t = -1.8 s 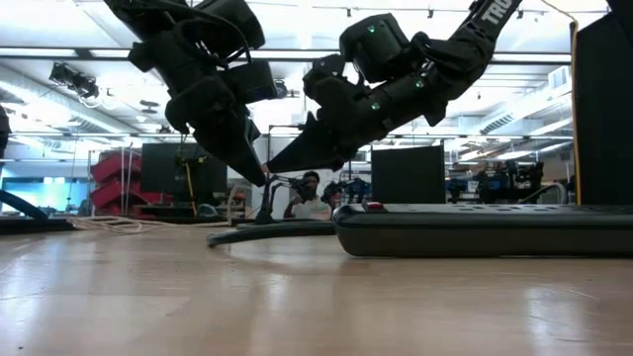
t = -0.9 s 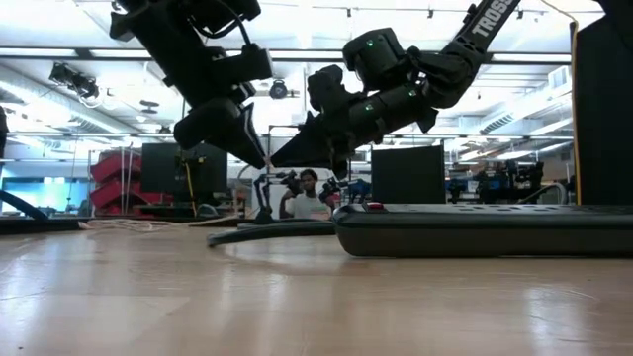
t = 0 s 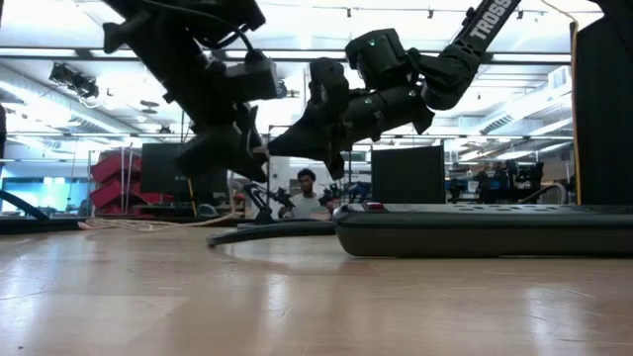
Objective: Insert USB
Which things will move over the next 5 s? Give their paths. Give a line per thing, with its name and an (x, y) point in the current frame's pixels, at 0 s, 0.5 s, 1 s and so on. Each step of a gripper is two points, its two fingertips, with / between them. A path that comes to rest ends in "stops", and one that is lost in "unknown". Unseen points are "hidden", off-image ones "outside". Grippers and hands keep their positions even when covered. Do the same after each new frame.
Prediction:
white USB charger: hidden hidden hidden hidden hidden hidden hidden hidden (341, 191) (336, 183) (334, 180)
robot's left gripper: (267, 165)/(265, 178) (269, 157)/(268, 170) (267, 162)/(267, 163) (258, 171)/(258, 171) (270, 183)/(270, 183) (283, 199)/(283, 199) (290, 210)/(290, 210) (294, 206)/(294, 206) (293, 200)/(293, 200) (297, 193)/(297, 193) (293, 198)/(293, 198)
robot's right gripper: (272, 148)/(272, 148) (273, 151)/(273, 151) (274, 153)/(274, 153) (283, 140)/(283, 144) (360, 192)/(356, 191) (378, 207)/(370, 203) (375, 232)/(368, 226) (369, 228)/(367, 225) (338, 197)/(335, 192) (333, 191)/(330, 187) (330, 189)/(328, 184)

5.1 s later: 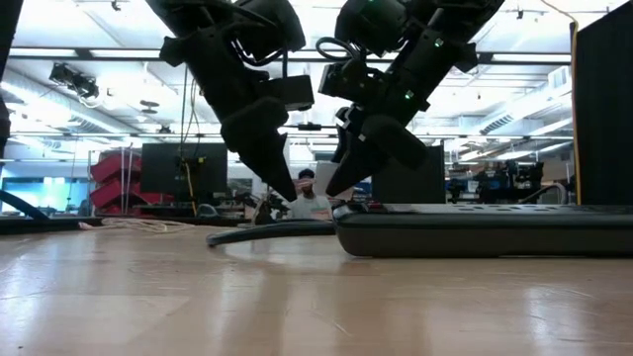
robot's left gripper: (293, 198)/(293, 198) (295, 197)/(295, 197) (300, 191)/(300, 191) (298, 192)/(298, 192) (301, 185)/(301, 185) (290, 183)/(290, 183) (281, 201)/(281, 201) (286, 197)/(286, 197) (296, 183)/(296, 183) (303, 173)/(303, 173) (302, 174)/(302, 174)
robot's right gripper: (330, 189)/(328, 184) (330, 189)/(327, 184) (330, 188)/(328, 184) (328, 186)/(326, 182) (332, 188)/(329, 183) (350, 205)/(347, 202) (362, 236)/(360, 234) (335, 177)/(336, 181) (307, 156)/(312, 168) (310, 163)/(313, 171) (307, 162)/(308, 166)

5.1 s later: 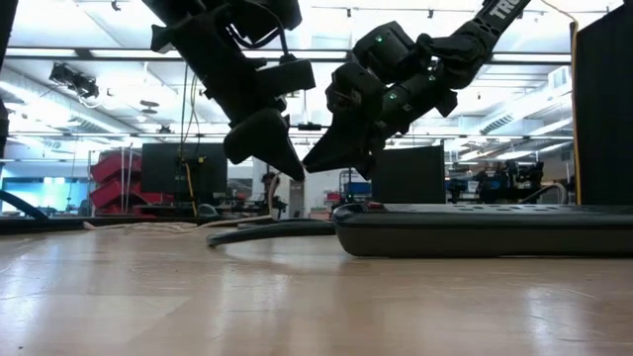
pink USB cable: (189, 217) (188, 215) (187, 213) (188, 210) (188, 208) (189, 206) stops
robot's left gripper: (302, 175)/(302, 175) (299, 173)/(299, 174) (277, 119)/(280, 119) (287, 138)/(290, 131) (298, 119)/(302, 112) (282, 120)/(283, 112) (288, 139)/(292, 131) (296, 119)/(298, 111) (297, 115)/(299, 99) (295, 99)/(297, 81) (295, 108)/(298, 90)
robot's right gripper: (307, 162)/(309, 166) (306, 161)/(306, 161) (308, 143)/(308, 143) (308, 124)/(308, 124) (305, 120)/(305, 120) (305, 120)/(305, 120) (302, 102)/(302, 102) (298, 94)/(298, 94) (299, 101)/(299, 101) stops

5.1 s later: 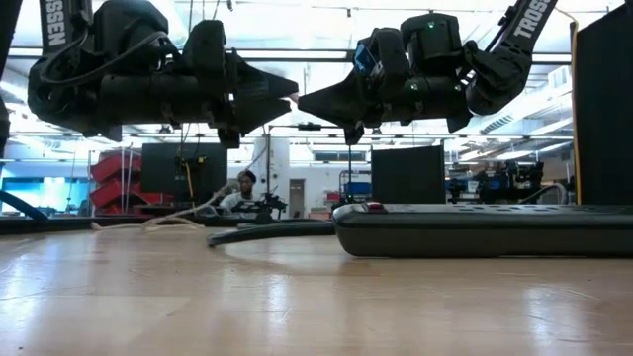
white USB charger: hidden hidden hidden hidden hidden hidden hidden (336, 178) (323, 131) (327, 129) (330, 128)
robot's left gripper: (295, 105)/(298, 89) (296, 97)/(296, 94) (306, 93)/(306, 93) (274, 100)/(274, 100) (281, 115)/(281, 115) (281, 116)/(281, 116) (280, 121)/(280, 121) (288, 104)/(288, 104) (289, 101)/(289, 101) (289, 96)/(289, 96) (308, 102)/(308, 102)
robot's right gripper: (300, 103)/(300, 103) (300, 103)/(300, 103) (301, 108)/(301, 108) (331, 124)/(330, 131) (368, 186)/(363, 189) (368, 224)/(364, 221) (366, 226)/(364, 224) (321, 160)/(324, 155) (319, 131)/(323, 127) (323, 129)/(328, 124) (323, 129)/(328, 124)

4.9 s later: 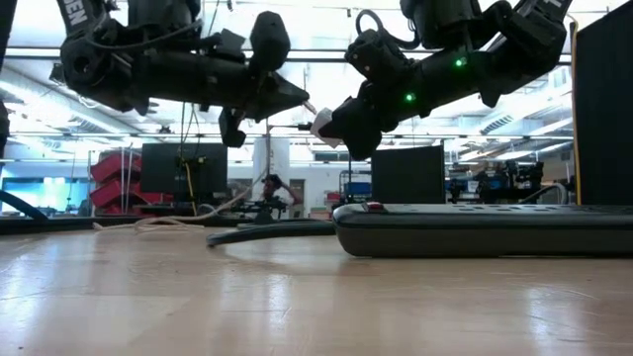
pink USB cable: (194, 201) (195, 201) (196, 200) (196, 199) (196, 198) (197, 198) (201, 195) (204, 192) (206, 185) (204, 191) (201, 196)
white USB charger: (329, 128) (330, 125) (328, 119) (329, 117) (330, 115) (331, 114) (329, 100) (328, 85) (328, 68) (312, 85) (299, 97)
robot's left gripper: (306, 98)/(306, 98) (310, 106)/(310, 106) (310, 102)/(310, 102) (315, 108)/(315, 108) (317, 107)/(317, 107) (318, 105)/(318, 105) (318, 84)/(318, 84) (320, 86)/(320, 86) (293, 102)/(299, 92) (288, 114)/(295, 99) (290, 120)/(296, 105)
robot's right gripper: (323, 129)/(328, 124) (323, 126)/(328, 121) (321, 114)/(327, 111) (321, 116)/(326, 112) (322, 107)/(327, 103) (321, 104)/(327, 100) (319, 77)/(326, 75) (318, 77)/(325, 75) (322, 68)/(329, 66) (305, 86)/(311, 86) (291, 97)/(294, 101)

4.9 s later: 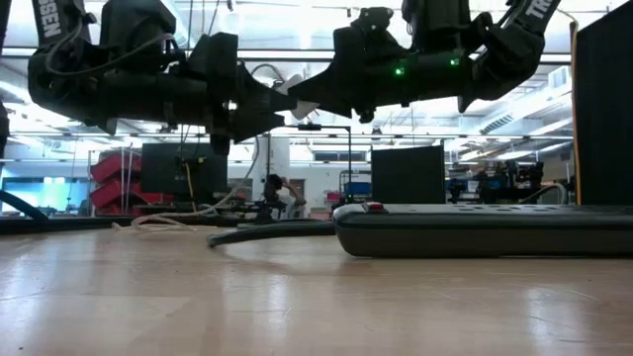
pink USB cable: (200, 196) (204, 195) (206, 195) (210, 195) (211, 198) (211, 201) (212, 202) (218, 203) (228, 205) (235, 205) (235, 205)
white USB charger: (300, 96) (297, 101) (298, 102) (299, 104) (300, 116) (301, 125) (300, 127) (299, 119) (298, 111) (299, 118) (300, 119)
robot's left gripper: (289, 120)/(295, 105) (289, 127)/(297, 110) (292, 122)/(297, 106) (294, 115)/(296, 105) (293, 125)/(295, 115) (289, 131)/(292, 121) (291, 116)/(293, 101) (291, 115)/(294, 100) (305, 108)/(308, 95) (307, 114)/(309, 105) (306, 109)/(308, 99)
robot's right gripper: (292, 94)/(296, 98) (289, 97)/(291, 102) (289, 102)/(290, 107) (291, 102)/(291, 108) (294, 116)/(294, 121) (296, 127)/(297, 131) (295, 122)/(296, 126) (293, 107)/(292, 113) (292, 104)/(291, 109) (294, 112)/(293, 117) (295, 116)/(294, 120)

